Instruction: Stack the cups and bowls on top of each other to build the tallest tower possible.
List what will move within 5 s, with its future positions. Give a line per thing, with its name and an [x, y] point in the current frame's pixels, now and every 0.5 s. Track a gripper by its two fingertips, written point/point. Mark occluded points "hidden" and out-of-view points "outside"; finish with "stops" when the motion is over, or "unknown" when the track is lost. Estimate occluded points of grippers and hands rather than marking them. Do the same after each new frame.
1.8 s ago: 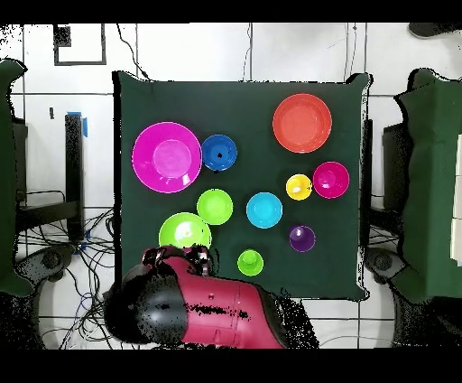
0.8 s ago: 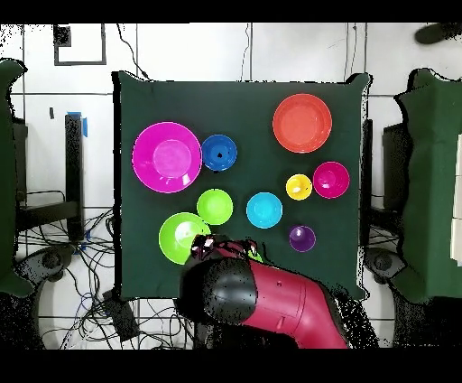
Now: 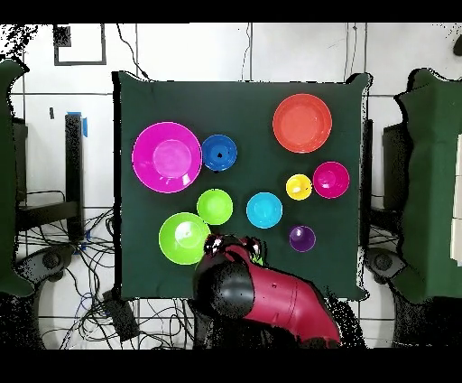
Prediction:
robot gripper: [214, 245]/[253, 249] [219, 250]/[253, 253] [218, 255]/[250, 258] [215, 260]/[245, 262] [212, 264]/[241, 265] [212, 264]/[241, 265] [214, 261]/[244, 261] [217, 254]/[247, 255] [220, 247]/[251, 248] [221, 244]/[252, 245] [220, 241]/[253, 242]

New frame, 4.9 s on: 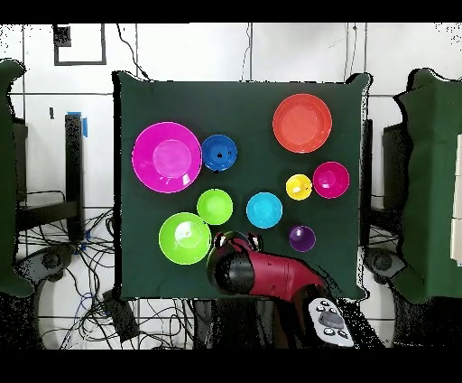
robot gripper: [220, 241]/[253, 242] [220, 239]/[254, 240] [222, 231]/[255, 232] [222, 219]/[256, 219] [223, 210]/[256, 211] [225, 201]/[257, 202] [228, 190]/[260, 191] [230, 182]/[262, 183] stops

